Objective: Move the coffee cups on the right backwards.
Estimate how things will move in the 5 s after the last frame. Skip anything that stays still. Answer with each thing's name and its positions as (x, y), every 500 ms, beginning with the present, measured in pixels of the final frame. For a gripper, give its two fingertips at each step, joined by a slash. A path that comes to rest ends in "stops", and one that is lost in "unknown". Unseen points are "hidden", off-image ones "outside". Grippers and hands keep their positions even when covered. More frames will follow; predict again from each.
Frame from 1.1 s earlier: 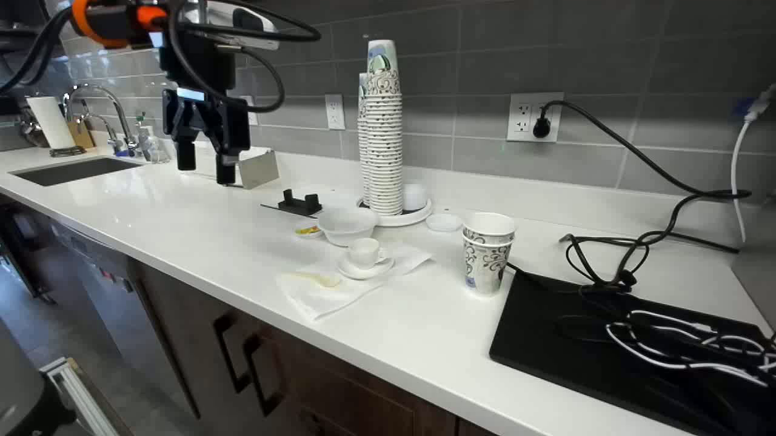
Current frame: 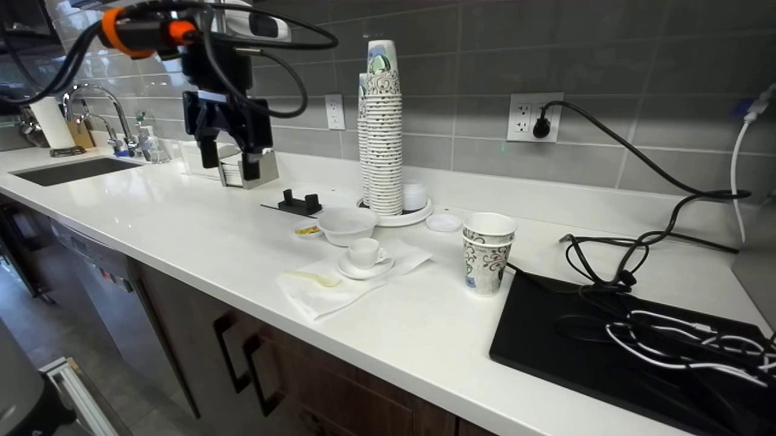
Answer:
two nested patterned paper cups: (487, 253) (487, 253) (487, 253) (487, 253) (487, 253) (487, 253) (487, 253) (487, 253) (480, 228) (471, 197) (455, 180)
gripper: (254, 178)/(217, 168) (318, 178)/(278, 172) (402, 150)/(358, 153) (454, 172)/(409, 174) (479, 189)/(432, 190) (485, 212)/(438, 209) (482, 226)/(442, 222) (472, 234)/(456, 232) (468, 230)/(466, 229) (454, 182)/(452, 182) (438, 166)/(436, 166)

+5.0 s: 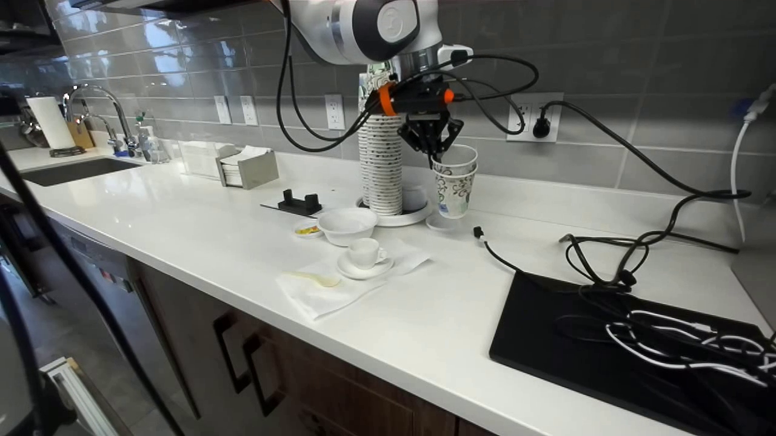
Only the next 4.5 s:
two nested patterned paper cups: (455, 180) (457, 181) (470, 183) (482, 191) (493, 199) (502, 206) stops
gripper: (438, 166)/(436, 166) (440, 166)/(438, 166) (454, 171)/(453, 171) (479, 169)/(477, 169) (486, 189)/(484, 188) (493, 190)/(484, 188) (504, 172)/(478, 168) (519, 140)/(485, 133) (518, 114)/(478, 107) (473, 110)/(428, 99)

